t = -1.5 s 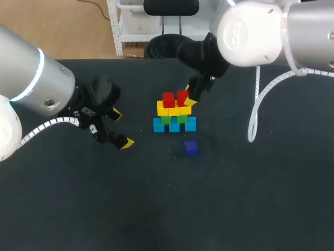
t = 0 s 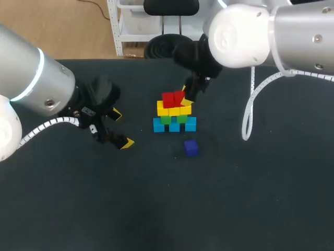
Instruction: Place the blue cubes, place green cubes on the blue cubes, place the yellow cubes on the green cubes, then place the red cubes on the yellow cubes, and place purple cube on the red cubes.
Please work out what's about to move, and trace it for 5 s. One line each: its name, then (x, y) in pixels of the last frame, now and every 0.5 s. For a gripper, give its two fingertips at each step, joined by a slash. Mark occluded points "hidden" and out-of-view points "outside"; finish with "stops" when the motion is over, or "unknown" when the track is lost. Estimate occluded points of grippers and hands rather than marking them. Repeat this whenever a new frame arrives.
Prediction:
robot's right gripper: (184, 104)/(184, 97) (184, 103)/(184, 96) (184, 104)/(184, 94) (186, 101)/(186, 91) (197, 96)/(197, 90) (196, 96)/(196, 95) (192, 97)/(192, 97) (192, 97)/(192, 97) (190, 98)/(190, 98) (189, 98)/(189, 98) (196, 93)/(196, 93)

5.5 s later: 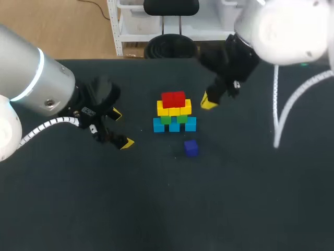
purple cube: (191, 148) (191, 148) (191, 148) (191, 148) (191, 148) (192, 146) (195, 142) (199, 138) (207, 124) (211, 101) (197, 90)
robot's right gripper: (205, 107)/(205, 106) (210, 137)/(207, 119) (209, 154)/(205, 127) (206, 155)/(199, 130) (199, 155)/(193, 132) (199, 157)/(193, 137) (197, 157)/(193, 142) (197, 149)/(195, 140) (217, 128)/(215, 119) (218, 103)/(218, 94) (197, 88)/(197, 79)

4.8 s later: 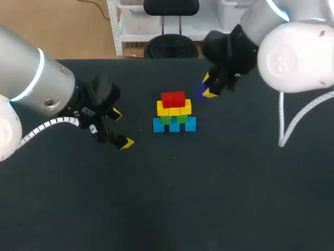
purple cube: (202, 92) (190, 87) (181, 82) (181, 83) (178, 85) (177, 88) (176, 90) stops
robot's right gripper: (206, 94)/(206, 85) (190, 83)/(190, 75) (186, 84)/(185, 76) (186, 84)/(185, 76) (183, 86)/(181, 79) (181, 90)/(180, 83) (181, 92)/(180, 85) stops

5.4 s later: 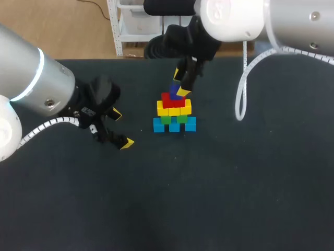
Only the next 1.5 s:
robot's right gripper: (180, 94)/(178, 81) (187, 84)/(186, 71) (190, 84)/(190, 84) (188, 88)/(188, 88)

